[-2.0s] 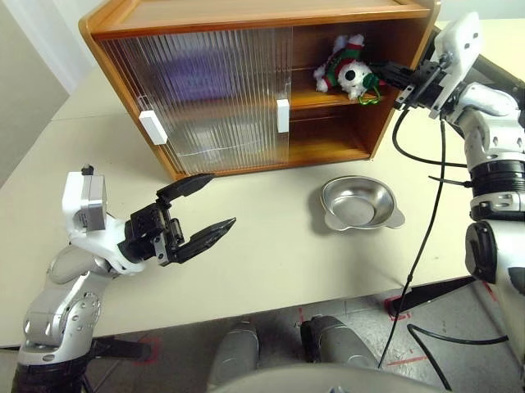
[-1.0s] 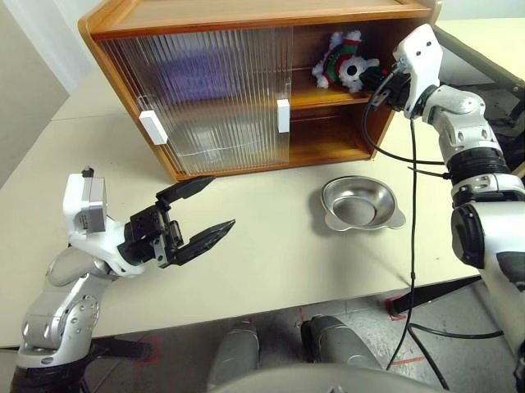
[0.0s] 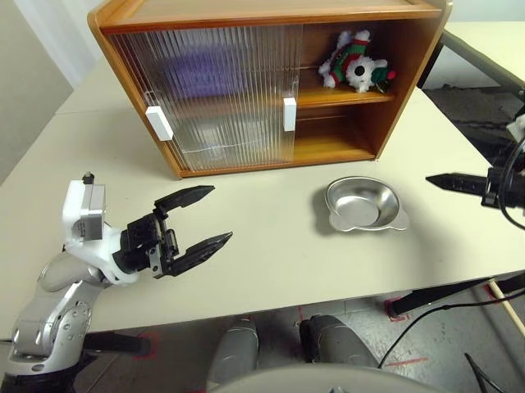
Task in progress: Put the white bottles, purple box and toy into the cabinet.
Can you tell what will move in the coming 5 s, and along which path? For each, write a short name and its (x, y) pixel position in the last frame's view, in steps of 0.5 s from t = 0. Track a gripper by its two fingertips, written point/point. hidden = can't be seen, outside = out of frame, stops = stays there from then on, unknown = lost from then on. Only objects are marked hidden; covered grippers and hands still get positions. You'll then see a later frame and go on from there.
stainless steel bowl with ear tabs: (362, 204) (362, 204) (362, 204) (362, 205) (360, 178) (349, 144) (343, 133) (344, 125) (337, 125) stops
right gripper: (426, 178)/(427, 180) (411, 208)/(414, 210) (404, 214)/(406, 216) (397, 210)/(399, 213) (397, 181)/(399, 184) (379, 150)/(381, 153) (365, 140)/(367, 143) (363, 133)/(364, 137) (336, 123)/(336, 133) (332, 143)/(332, 150) (346, 164)/(342, 170)

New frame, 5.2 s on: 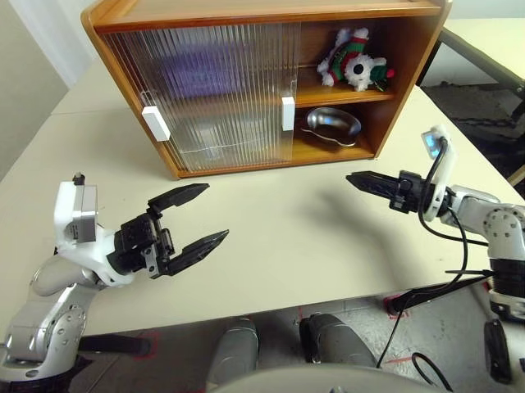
ribbed glass sliding door with white handle: (228, 97) (228, 97) (228, 97) (228, 97) (242, 96) (260, 94) (290, 92) (313, 90) (328, 89) (340, 88) (340, 88)
left gripper: (209, 185)/(229, 230) (203, 184)/(224, 228) (203, 184)/(223, 228) (203, 183)/(223, 228) (204, 182)/(224, 227) (207, 182)/(226, 226) (209, 180)/(229, 225) (210, 179)/(230, 223) (211, 179)/(230, 223) (212, 179)/(231, 223) (164, 191)/(189, 224)
right gripper: (351, 173)/(345, 178) (289, 143)/(288, 146) (262, 123)/(262, 127) (262, 113)/(262, 116) (280, 107)/(280, 110) (299, 101)/(300, 104) (327, 98)/(328, 102) (349, 96)/(350, 99) (366, 96)/(367, 99) (381, 96)/(381, 99) (398, 120)/(387, 128)

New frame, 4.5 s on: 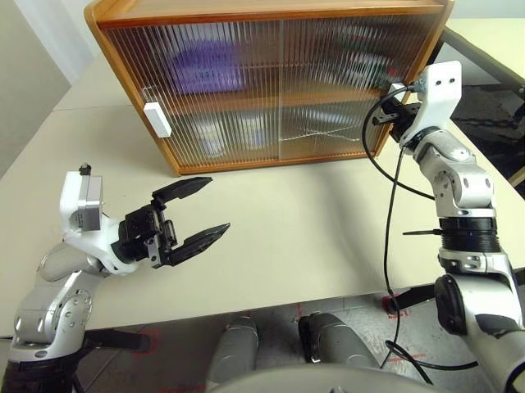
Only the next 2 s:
left gripper: (212, 179)/(231, 223) (164, 191)/(189, 224) (115, 204)/(147, 225) (72, 215)/(112, 223) (43, 219)/(88, 220)
right gripper: (381, 96)/(381, 99) (398, 120)/(387, 128) (416, 143)/(393, 157) (443, 148)/(417, 157) (453, 149)/(425, 155)

